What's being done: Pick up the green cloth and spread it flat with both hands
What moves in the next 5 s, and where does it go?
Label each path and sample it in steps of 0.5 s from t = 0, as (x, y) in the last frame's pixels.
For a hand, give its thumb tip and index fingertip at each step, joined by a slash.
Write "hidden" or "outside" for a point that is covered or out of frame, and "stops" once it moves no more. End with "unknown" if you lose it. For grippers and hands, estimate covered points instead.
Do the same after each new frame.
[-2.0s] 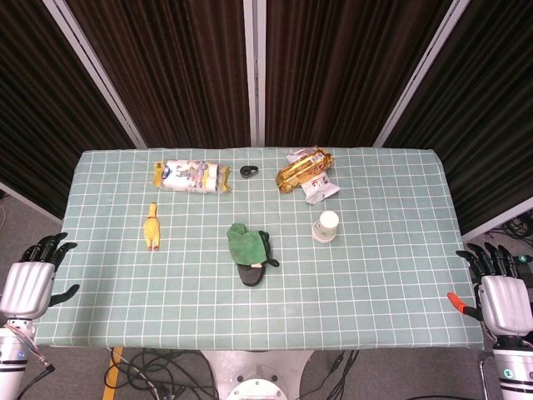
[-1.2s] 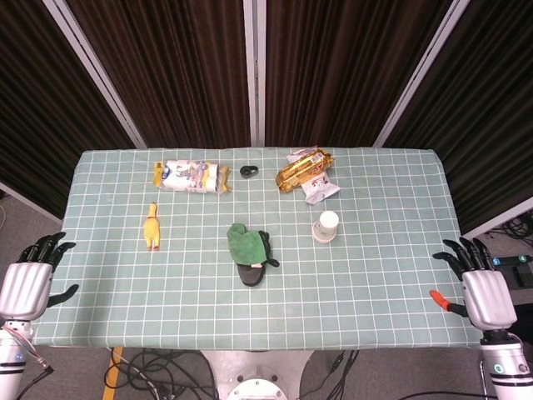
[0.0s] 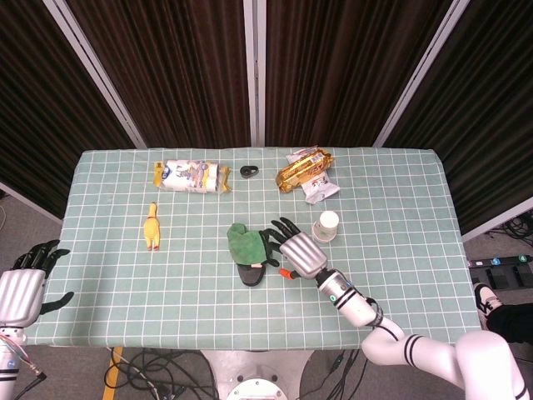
green cloth with dark backing: (251, 252) (251, 252) (250, 252) (242, 249) (238, 249) (236, 248) (235, 251) (233, 254) (235, 253) (237, 248) (244, 229)
left robot hand: (72, 293)/(70, 252) (73, 298)/(71, 257) (77, 299)/(73, 257) (77, 299)/(73, 257) (77, 300)/(73, 258) (77, 301)/(73, 259) (77, 300)/(73, 258) (77, 301)/(74, 258) (77, 300)/(74, 257) (76, 298)/(72, 256) (98, 273)/(97, 231)
right robot hand: (280, 271)/(268, 247) (266, 264)/(257, 246) (266, 263)/(256, 247) (257, 258)/(247, 238) (257, 262)/(245, 242) (251, 258)/(242, 242) (247, 257)/(238, 243) (245, 257)/(236, 245) (245, 255)/(237, 244) (244, 248)/(238, 239) (246, 227)/(240, 218)

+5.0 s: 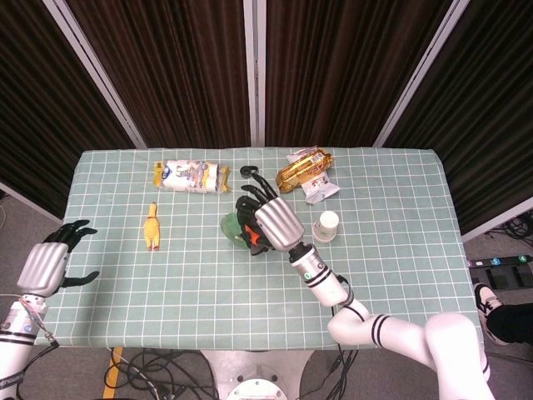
green cloth with dark backing: (244, 229) (243, 229) (228, 224) (212, 217) (206, 217) (202, 219) (198, 218) (200, 217) (205, 215) (214, 216) (217, 206)
left robot hand: (98, 273)/(97, 231) (137, 253)/(136, 214) (160, 244)/(155, 211) (179, 242)/(175, 214) (195, 242)/(187, 215) (193, 240)/(182, 212) (183, 248)/(176, 214) (173, 249)/(174, 223) (164, 245)/(168, 229) (154, 231)/(156, 221) (152, 212)/(149, 204)
right robot hand: (246, 227)/(240, 218) (240, 209)/(236, 200) (216, 199)/(209, 190) (200, 193)/(193, 184) (193, 190)/(186, 181) (184, 197)/(178, 188) (190, 198)/(183, 188) (198, 195)/(192, 186) (211, 190)/(205, 181) (237, 186)/(234, 179) (256, 182)/(255, 175)

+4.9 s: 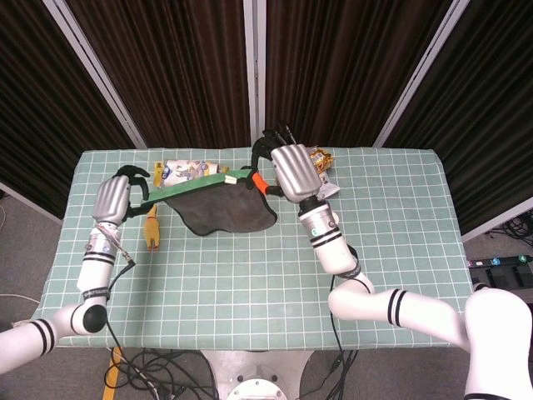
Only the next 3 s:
green cloth with dark backing: (217, 202) (216, 219) (222, 241) (228, 253) (232, 261) (232, 267) (232, 269)
left robot hand: (150, 207)/(147, 199) (159, 232)/(158, 224) (170, 265)/(173, 254) (179, 286)/(184, 264) (194, 298)/(203, 259) (186, 298)/(202, 258) (180, 296)/(197, 255)
right robot hand: (254, 175)/(253, 168) (264, 208)/(262, 203) (272, 247)/(270, 242) (275, 270)/(272, 265) (277, 285)/(273, 282) (278, 298)/(272, 287) (281, 319)/(267, 284)

